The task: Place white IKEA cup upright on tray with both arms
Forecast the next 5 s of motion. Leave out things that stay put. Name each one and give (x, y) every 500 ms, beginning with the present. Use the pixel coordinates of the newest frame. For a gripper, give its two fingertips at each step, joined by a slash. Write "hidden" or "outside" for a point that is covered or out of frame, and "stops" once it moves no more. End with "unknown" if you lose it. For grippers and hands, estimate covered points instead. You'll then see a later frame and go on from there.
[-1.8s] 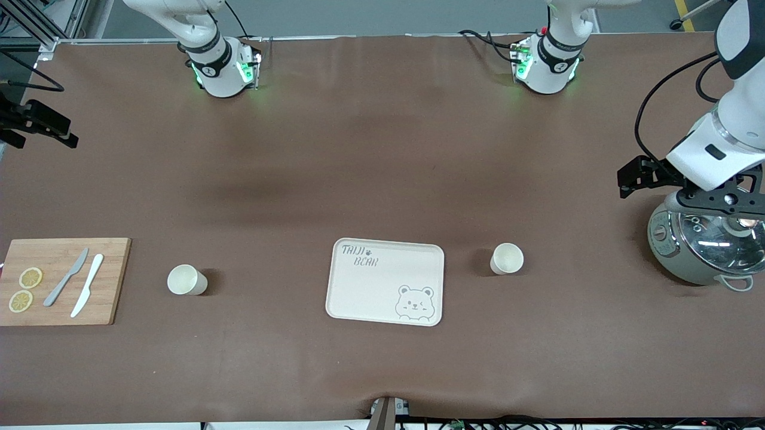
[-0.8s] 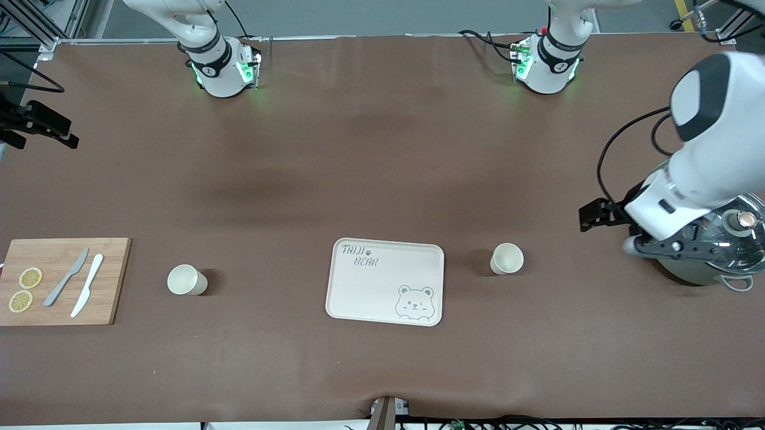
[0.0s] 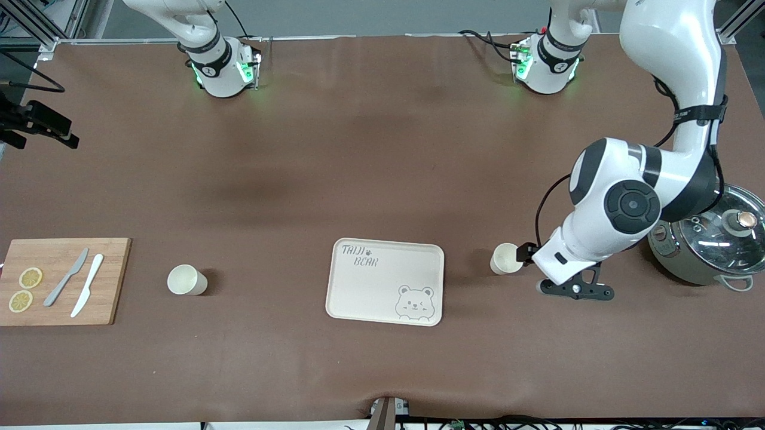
white cup: (186, 281) (186, 281) (186, 281) (186, 281) (186, 281) (186, 281) (186, 281) (186, 281) (186, 281) (199, 282) (213, 283)
white cup: (507, 259) (507, 259) (507, 259) (507, 259) (507, 259) (507, 259) (507, 259) (507, 259) (507, 259) (487, 252) (463, 243)
robot's left gripper: (526, 263)/(566, 267) (520, 267)/(558, 271) (511, 264)/(547, 268) (508, 261)/(543, 266) (508, 260)/(542, 264) (505, 260)/(538, 265) (503, 260)/(536, 265) (504, 261)/(533, 264) (514, 263)/(519, 264) (517, 267)/(518, 267) (505, 260)/(506, 260)
robot's right gripper: (27, 145)/(76, 144) (27, 145)/(75, 144) (26, 146)/(75, 146) (75, 221)/(119, 219) (97, 266)/(135, 266) (127, 281)/(162, 280) (145, 285)/(178, 284) (153, 284)/(185, 283) (158, 285)/(188, 283) (177, 285)/(182, 284) (176, 288)/(177, 288)

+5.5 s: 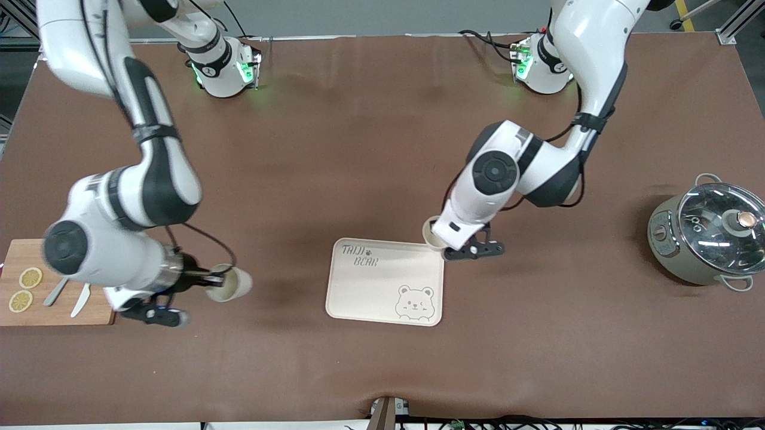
white cup: (228, 284) (280, 285) (332, 285) (347, 286) (350, 286) stops
white cup: (438, 233) (418, 228) (398, 222) (404, 230) (419, 241) (430, 254) (430, 263) (427, 267) (421, 269) stops
robot's left gripper: (449, 234)/(450, 234) (421, 217)/(423, 216) (401, 217)/(403, 217) (419, 237)/(421, 237) (433, 247)/(434, 246) (440, 257)/(442, 257) (440, 265)/(442, 265) (437, 270)/(438, 270) (429, 271)/(430, 271) (426, 271)/(427, 271) (420, 271)/(443, 268)
robot's right gripper: (221, 281)/(222, 281) (317, 283)/(318, 284) (336, 285)/(337, 285) (343, 285)/(345, 285) (342, 285)/(344, 286) (328, 276)/(353, 283) (270, 220)/(309, 230) (134, 162)/(179, 169) (55, 177)/(100, 182) (59, 184)/(102, 188) (57, 184)/(100, 188)

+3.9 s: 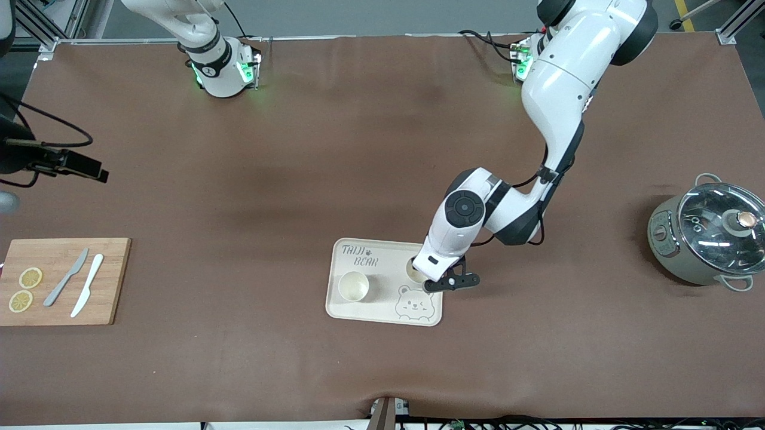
robot's left gripper: (430, 272)/(432, 271) (426, 271)/(427, 271) (419, 272)/(439, 269) (435, 262)/(470, 258) (547, 282)/(586, 280) (615, 283)/(655, 284) (634, 246)/(680, 247) (607, 207)/(655, 210) (593, 193)/(642, 199) (594, 185)/(643, 192) (589, 180)/(639, 187)

